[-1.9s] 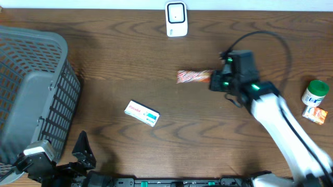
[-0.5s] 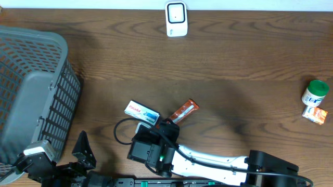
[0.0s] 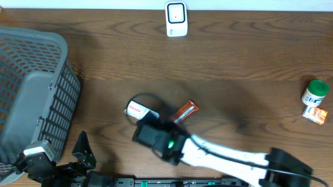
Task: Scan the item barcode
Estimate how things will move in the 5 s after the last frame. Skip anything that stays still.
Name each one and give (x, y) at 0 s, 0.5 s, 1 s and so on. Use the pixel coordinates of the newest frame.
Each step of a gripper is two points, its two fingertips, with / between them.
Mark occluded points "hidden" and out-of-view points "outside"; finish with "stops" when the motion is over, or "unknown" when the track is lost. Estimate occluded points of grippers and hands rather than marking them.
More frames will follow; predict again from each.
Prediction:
orange-red snack bar: (178, 117) (178, 117) (178, 117) (178, 117) (178, 117) (179, 116) (181, 114) (183, 111) (188, 107) stops
robot's right gripper: (163, 127)/(163, 127) (187, 108)/(187, 108) (183, 115)/(183, 115) (181, 115)/(181, 115) (189, 109)/(189, 109) (185, 112)/(185, 112) (187, 115)/(187, 115) (192, 109)/(192, 109) (197, 105)/(197, 105) (187, 100)/(187, 100) (191, 102)/(191, 102)

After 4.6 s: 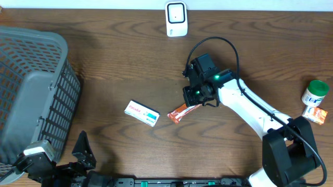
orange-red snack bar: (189, 106) (189, 106) (188, 107) (189, 108) (193, 111) (197, 114) (199, 116) (199, 116) (196, 116) (198, 117) (200, 110)
robot's right gripper: (186, 100)/(186, 100) (191, 104)/(191, 104) (180, 106)/(180, 106) (168, 102)/(168, 102) (173, 111)/(173, 111) (191, 131)/(191, 131) (183, 122)/(201, 113) (189, 125)/(210, 127) (187, 121)/(204, 127) (196, 128)/(196, 128) (203, 119)/(203, 119)

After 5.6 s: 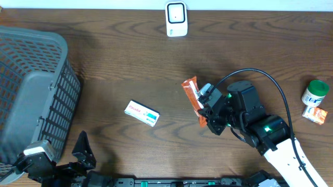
robot's right gripper: (199, 111)/(199, 111) (199, 121)/(199, 121) (185, 117)/(202, 107) (187, 131)/(187, 131) (214, 119)/(214, 119) (201, 105)/(222, 115) (204, 113)/(217, 132) (209, 105)/(215, 127) (211, 104)/(216, 126) (214, 108)/(217, 132) (215, 97)/(220, 121)

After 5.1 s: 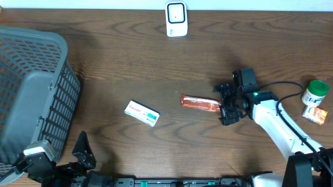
orange-red snack bar: (202, 103) (202, 105) (203, 104) (212, 105) (213, 109) (201, 82) (187, 34) hidden hidden hidden hidden
robot's right gripper: (214, 92)/(220, 117) (208, 95)/(214, 118) (211, 100)/(211, 100) (224, 92)/(224, 92) (225, 102)/(225, 102) (205, 64)/(205, 64) (190, 22)/(190, 22) outside outside (162, 4)/(162, 4) outside

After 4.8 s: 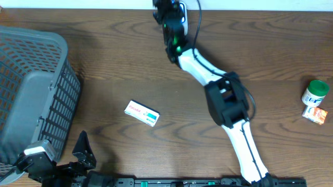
white Panadol box: (142, 113) (142, 113) (142, 113) (142, 113) (142, 113) (142, 114) (143, 114) (144, 115) (147, 106) (152, 96) (157, 86)
white bottle with green lid: (315, 94) (315, 94) (314, 96) (315, 103) stops
small orange box: (315, 115) (315, 115) hidden hidden (315, 125) stops
robot's right gripper: outside outside outside (316, 54)/outside (200, 52)/(219, 44) (142, 114)/(154, 93) (132, 122)/(141, 101) (136, 115)/(139, 108) (144, 119)/(148, 114) (142, 100)/(146, 97) (148, 86)/(152, 81)

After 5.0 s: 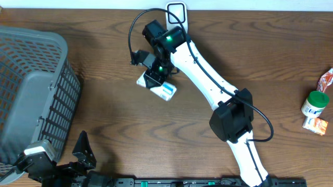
white Panadol box: (157, 86) hidden hidden (178, 3) (169, 9) (164, 19) (213, 46) (261, 72) (284, 87) (291, 93) (296, 96)
robot's right gripper: (148, 86)/(152, 81) (154, 51)/(157, 45) outside outside (162, 8)/(164, 3) (159, 18)/(160, 12) (209, 22)/(213, 16) (266, 67)/(273, 66) (291, 89)/(303, 91) (276, 42)/(300, 52) (216, 23)/(243, 25)

